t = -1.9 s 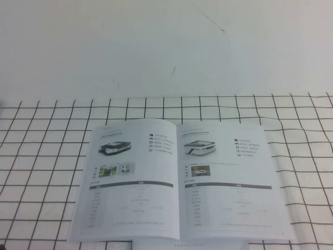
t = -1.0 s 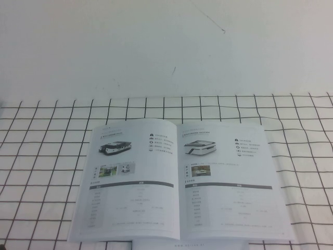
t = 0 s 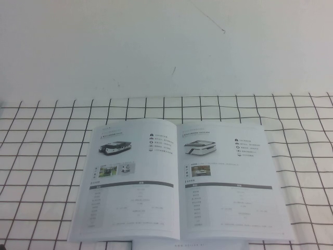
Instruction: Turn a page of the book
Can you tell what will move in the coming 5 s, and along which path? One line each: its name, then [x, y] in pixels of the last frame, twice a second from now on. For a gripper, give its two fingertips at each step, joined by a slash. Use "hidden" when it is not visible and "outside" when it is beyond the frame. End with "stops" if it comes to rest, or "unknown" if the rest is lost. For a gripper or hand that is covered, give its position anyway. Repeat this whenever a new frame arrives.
robot's left gripper: outside outside outside outside outside outside [1, 206]/[1, 206] [62, 173]/[62, 173] [118, 172]/[118, 172] [125, 190]/[125, 190] [127, 188]/[127, 188]
robot's right gripper: outside outside outside outside outside outside outside outside outside outside [294, 177]/[312, 176]

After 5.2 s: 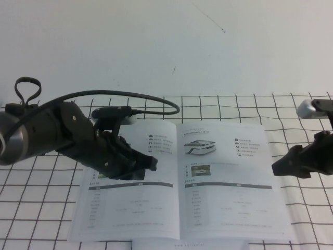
printed book page: [231, 180] [229, 178] [228, 177] [224, 172] [218, 164] [213, 152] [218, 151] [215, 151] [209, 149] [201, 147] [187, 144]
robot's left gripper: [140, 173]/[140, 173] [153, 189]/[153, 189] [154, 191]/[154, 191] [155, 191]/[155, 191] [156, 190]/[156, 190] [157, 189]/[157, 189] [157, 189]/[157, 189] [157, 177]/[157, 177] [201, 204]/[201, 204] [264, 239]/[264, 239] [209, 191]/[209, 191]
robot's right gripper: [276, 170]/[292, 168] [265, 184]/[281, 183] [261, 184]/[276, 182] [250, 175]/[264, 176] [240, 164]/[252, 168] [227, 140]/[233, 146] [226, 122]/[230, 129] [227, 117]/[231, 124] [216, 124]/[220, 129] [206, 128]/[210, 132] [203, 125]/[206, 128]

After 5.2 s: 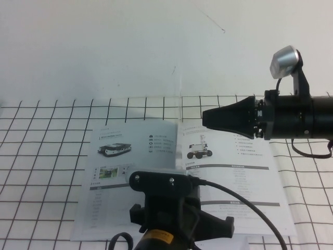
printed book page: [182, 143] [139, 170] [133, 180] stops
robot's left gripper: [200, 191]/[200, 191] [170, 206]/[170, 206] [158, 200]/[158, 200] [144, 194]/[144, 194] [144, 197]/[144, 197] [149, 125]/[149, 125] [72, 179]/[72, 179] [80, 182]/[80, 182] [91, 174]/[91, 174] [79, 176]/[79, 176] outside
robot's right gripper: [205, 117]/[208, 120] [232, 186]/[233, 179] [252, 181]/[252, 181] [240, 181]/[240, 181] [237, 185]/[238, 185] [313, 135]/[313, 135] outside outside stops

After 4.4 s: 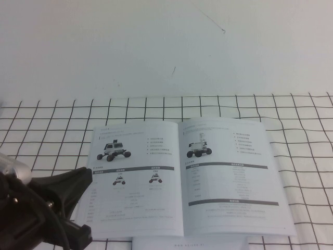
robot's left gripper: [91, 174]/[91, 174] outside outside outside stops

